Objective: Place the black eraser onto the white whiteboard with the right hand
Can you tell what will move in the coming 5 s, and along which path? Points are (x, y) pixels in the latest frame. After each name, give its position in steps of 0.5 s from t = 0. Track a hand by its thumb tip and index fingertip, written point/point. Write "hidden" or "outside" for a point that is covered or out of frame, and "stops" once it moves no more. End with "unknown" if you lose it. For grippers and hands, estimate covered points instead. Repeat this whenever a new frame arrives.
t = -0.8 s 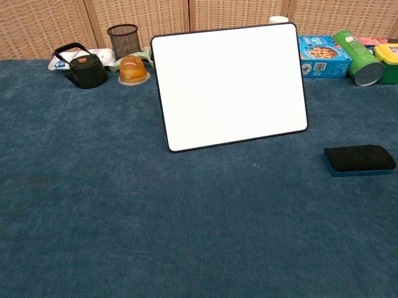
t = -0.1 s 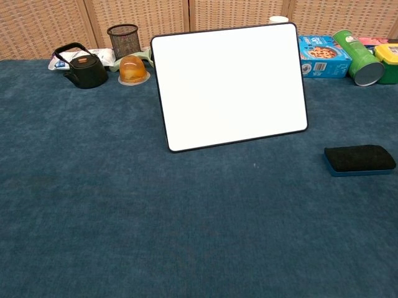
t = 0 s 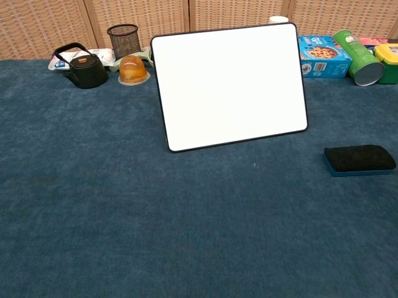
black eraser with blue base: (359, 160) (359, 160) (359, 160) (356, 159) (342, 139) (308, 99) (288, 74) (284, 68) (271, 70) (256, 70) (256, 70)
right robot hand: outside (392, 173)/(361, 120) (377, 173)/(352, 129) (362, 174)/(346, 138) (342, 157)/(336, 124) (305, 119)/(308, 84) (283, 94)/(290, 60) (278, 86)/(287, 55) (265, 87)/(275, 58) (251, 87)/(260, 58) (251, 87)/(260, 57)

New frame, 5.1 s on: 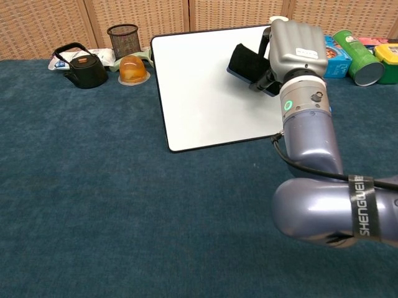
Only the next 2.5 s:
black eraser with blue base: (256, 70) (246, 68) (243, 74) stops
right robot hand: (251, 87)/(260, 57) (241, 86)/(248, 52) (237, 79)/(244, 21) (253, 74)/(255, 5) (325, 69)/(315, 8) outside

